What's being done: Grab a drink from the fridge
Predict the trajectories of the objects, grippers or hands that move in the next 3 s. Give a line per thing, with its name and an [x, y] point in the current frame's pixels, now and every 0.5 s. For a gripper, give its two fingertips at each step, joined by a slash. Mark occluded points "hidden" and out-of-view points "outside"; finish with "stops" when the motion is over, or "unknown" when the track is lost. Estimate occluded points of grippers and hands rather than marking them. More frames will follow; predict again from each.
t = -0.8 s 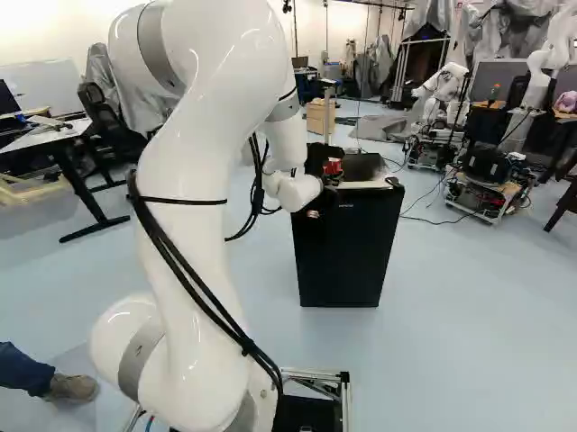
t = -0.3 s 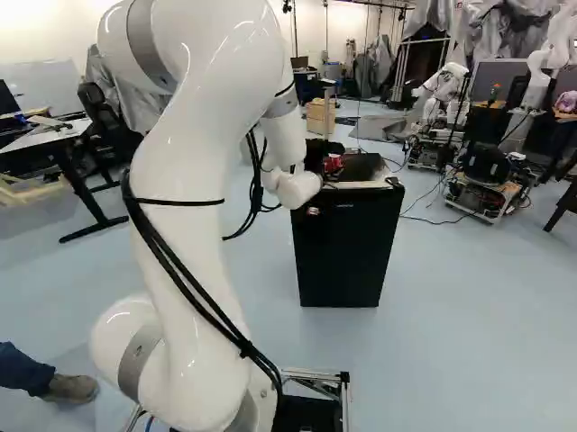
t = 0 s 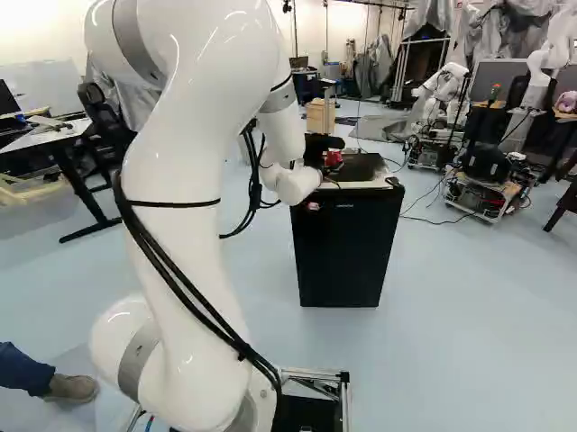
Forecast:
red drink can: [334, 160] [333, 153] [330, 152] [319, 155] [306, 162] [288, 176] [278, 184]
robot gripper: [326, 159]/[343, 161] [325, 153]/[343, 155] [323, 152]/[339, 154] [312, 156]/[329, 157] [298, 163]/[316, 165] [281, 177]/[299, 178] [270, 185]/[289, 186]

